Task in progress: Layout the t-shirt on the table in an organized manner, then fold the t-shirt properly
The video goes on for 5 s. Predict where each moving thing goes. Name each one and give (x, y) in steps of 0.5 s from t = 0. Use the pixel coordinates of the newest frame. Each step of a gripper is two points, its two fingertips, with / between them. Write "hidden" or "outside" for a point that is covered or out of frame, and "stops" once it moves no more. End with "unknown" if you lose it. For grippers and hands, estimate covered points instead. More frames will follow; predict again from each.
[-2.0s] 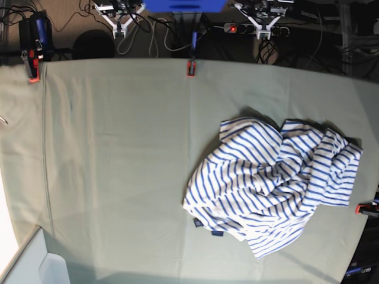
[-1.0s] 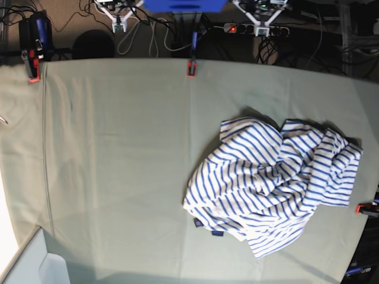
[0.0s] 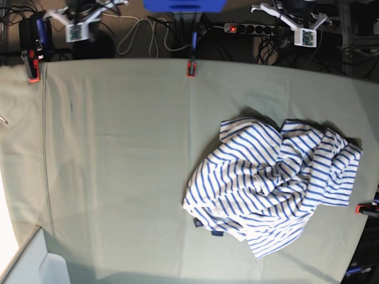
blue and white striped t-shirt: (270, 181) (270, 181) (270, 181) (270, 181) (270, 181) (270, 181) (271, 182) (265, 181) (232, 174) (212, 172) (197, 171)
robot's left gripper: (281, 43)/(281, 43) (293, 62)/(287, 62) (312, 85)/(283, 83) (315, 118)/(287, 118) (344, 103)/(319, 108) (353, 83)/(329, 88) (356, 81)/(332, 87) (356, 85)/(332, 91) (355, 101)/(330, 108) (303, 108)/(278, 111) (291, 132)/(290, 132)
robot's right gripper: (94, 37)/(93, 37) (87, 63)/(85, 63) (94, 83)/(77, 85) (119, 110)/(97, 113) (198, 115)/(175, 127) (231, 122)/(212, 135) (232, 120)/(214, 133) (200, 132)/(199, 132) (61, 147)/(59, 147) (25, 132)/(24, 131) (26, 131)/(25, 130)

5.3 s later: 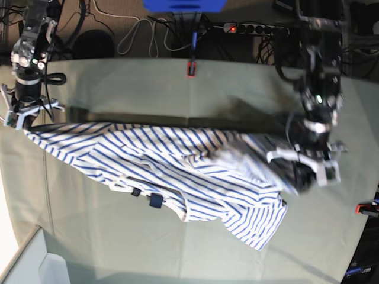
blue and white striped t-shirt: (187, 171) (185, 171) (184, 170) (182, 170) (182, 170) (182, 169) (192, 161) (205, 143) (205, 143) (200, 154) (201, 155)
robot's left gripper: (301, 189)/(300, 189) (295, 252)/(294, 253) (287, 237)/(268, 244) (300, 147)/(281, 157) (288, 157)/(268, 167) (280, 160)/(279, 161) (368, 151)/(367, 152) outside (362, 102)/(362, 102) (332, 204)/(331, 205) (326, 200)/(316, 214)
robot's right gripper: (28, 126)/(27, 125) (13, 118)/(12, 117) (13, 117)/(12, 117) (20, 116)/(19, 116) (20, 117)/(18, 117) (21, 120)/(20, 119) (20, 126)/(19, 126) (15, 127)/(14, 127) (29, 124)/(28, 124) (27, 147)/(26, 147) (32, 148)/(31, 148)

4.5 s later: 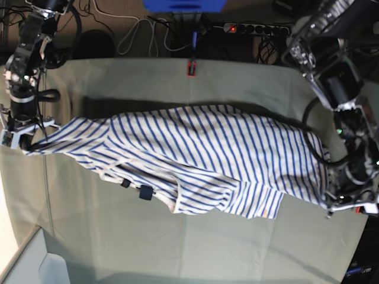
blue and white striped t-shirt: (200, 154) (201, 155) (204, 155) (206, 156) (207, 157) (209, 163) (208, 167) (207, 169) stops
robot's left gripper: (332, 204)/(331, 205) (326, 200)/(316, 214) (320, 141)/(311, 155) (311, 143)/(310, 144) (341, 164)/(340, 165) outside (341, 228)/(340, 229) (305, 212)/(294, 227) (307, 179)/(295, 194) (313, 175)/(303, 187) (315, 174)/(305, 186)
robot's right gripper: (27, 147)/(26, 147) (32, 148)/(31, 148) (34, 146)/(33, 146) (36, 146)/(35, 146) (34, 146)/(33, 145) (34, 146)/(33, 146) (35, 146)/(34, 145) (36, 141)/(35, 141) (41, 143)/(40, 143) (45, 146)/(43, 146) (45, 146)/(43, 146)

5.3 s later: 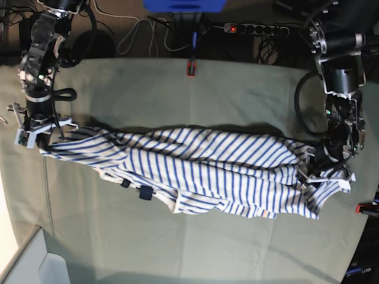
blue and white striped t-shirt: (210, 170) (210, 170) (210, 170) (218, 167) (225, 158) (226, 153) (226, 153) (225, 154) (211, 167) (212, 193) (220, 238)
robot's left gripper: (313, 168)/(303, 180) (309, 179)/(308, 179) (310, 186)/(310, 187) (331, 158)/(331, 158) (328, 96)/(328, 97) (324, 90)/(321, 104) (321, 88)/(316, 101) (327, 109)/(327, 110) (358, 158)/(357, 159) (326, 273)/(325, 273) outside
robot's right gripper: (45, 146)/(43, 145) (45, 146)/(43, 146) (45, 146)/(44, 145) (45, 145)/(43, 145) (44, 139)/(43, 139) (43, 136)/(42, 136) (43, 138)/(42, 137) (43, 131)/(42, 131) (31, 150)/(29, 150) (19, 232)/(18, 231) outside

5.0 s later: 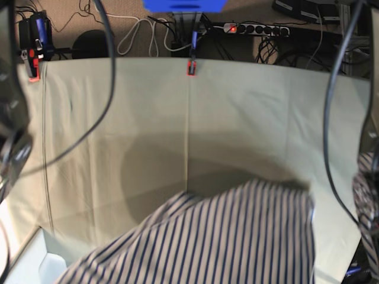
blue and white striped t-shirt: (220, 241) (121, 271) (125, 261) (160, 240) (173, 225) (176, 216) (176, 213) stops
robot's left gripper: outside outside outside outside outside outside outside (324, 185)/(306, 201) (299, 167)/(277, 178) (297, 170)/(279, 180) (292, 174)/(291, 175)
robot's right gripper: outside outside outside outside outside outside outside (62, 219)/(42, 217) (71, 158)/(50, 157) (83, 142)/(63, 141) (94, 147)/(77, 145)

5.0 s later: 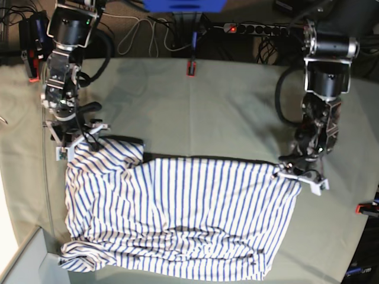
blue and white striped t-shirt: (176, 213) (176, 211) (181, 176) (182, 201) (169, 246) (160, 249) (167, 212) (174, 174) (174, 161) (173, 154) (172, 151)
robot's left gripper: (291, 175)/(290, 176) (296, 172)/(295, 173) (340, 150)/(339, 151) (337, 193)/(336, 193) outside outside (333, 169)/(332, 170) (340, 129)/(340, 129) (337, 108)/(337, 109) (336, 102)/(336, 103) (337, 105)/(336, 106)
robot's right gripper: (94, 147)/(76, 145) (75, 140)/(74, 140) (46, 113)/(45, 112) (35, 174)/(34, 174) outside outside (9, 154)/(8, 154) (30, 112)/(29, 112) (41, 82)/(40, 82) (43, 65)/(43, 65) (46, 70)/(45, 70)

